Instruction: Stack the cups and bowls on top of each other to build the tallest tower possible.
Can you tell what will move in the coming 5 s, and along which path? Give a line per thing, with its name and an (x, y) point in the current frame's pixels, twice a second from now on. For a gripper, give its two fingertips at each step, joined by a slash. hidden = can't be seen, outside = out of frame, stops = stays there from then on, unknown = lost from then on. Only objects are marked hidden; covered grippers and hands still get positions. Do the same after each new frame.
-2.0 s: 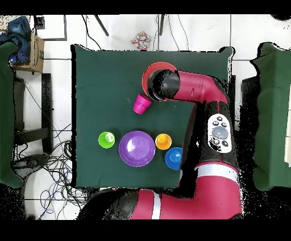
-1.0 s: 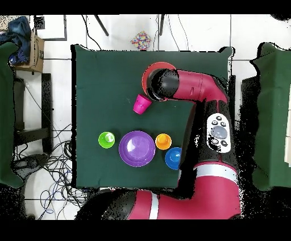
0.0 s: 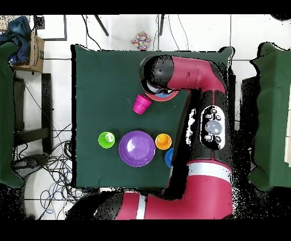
gripper: (162, 79)/(169, 86) (146, 80)/(153, 87) (126, 81)/(133, 87) (119, 84)/(126, 91) (112, 94)/(118, 102) (99, 104)/(104, 112) (101, 109)/(106, 117) (104, 107)/(109, 115) (108, 105)/(113, 113) (112, 110)/(116, 118) (114, 113)/(118, 120)

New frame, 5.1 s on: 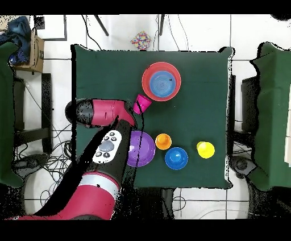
gripper: (114, 113)/(118, 120) (112, 114)/(117, 121) (108, 112)/(112, 120) (103, 119)/(107, 127) (100, 122)/(105, 129) (103, 123)/(108, 130) (106, 123)/(111, 130) (107, 128)/(112, 135) (107, 133)/(111, 139) (109, 136)/(111, 138) (111, 137)/(111, 137)

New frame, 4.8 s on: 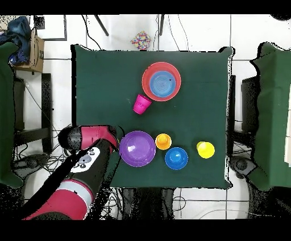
green cup: (108, 145) hidden hidden hidden hidden hidden (122, 112) (127, 110) (138, 109) (144, 109) (145, 107)
gripper: (110, 137)/(110, 137) (111, 135)/(111, 135) (105, 132)/(105, 132) (102, 123)/(102, 123) (106, 110)/(106, 110) (119, 105)/(119, 105) (125, 102)/(125, 102) (129, 102)/(129, 102) (139, 100)/(139, 100) (145, 101)/(145, 101) (145, 100)/(145, 100)

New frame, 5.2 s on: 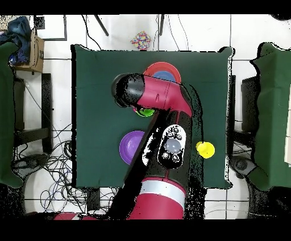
green cup: (145, 106) (150, 98) (160, 94) (161, 96) (162, 98) (162, 98) (161, 98) (160, 98) (159, 98) (158, 98) (158, 95)
gripper: (145, 98)/(145, 98) (150, 88)/(150, 88) (159, 84)/(159, 84) (162, 87)/(162, 87) (162, 90)/(162, 90) (162, 90)/(162, 90) (160, 90)/(160, 90) (158, 90)/(158, 90) (158, 89)/(158, 89) (156, 93)/(156, 93) (158, 86)/(158, 86)

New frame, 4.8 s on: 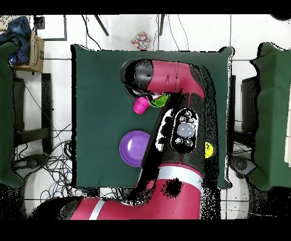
green cup: (158, 97) (159, 90) hidden hidden hidden hidden hidden hidden hidden hidden hidden
gripper: (157, 89)/(157, 89) (158, 80)/(158, 80) (153, 73)/(153, 73) (152, 69)/(152, 69) (154, 71)/(154, 71) (161, 72)/(161, 72) (165, 70)/(165, 70) (164, 70)/(164, 70) (163, 72)/(163, 72) stops

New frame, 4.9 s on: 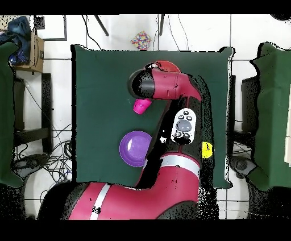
gripper: (162, 72)/(162, 72) (161, 76)/(161, 76) stops

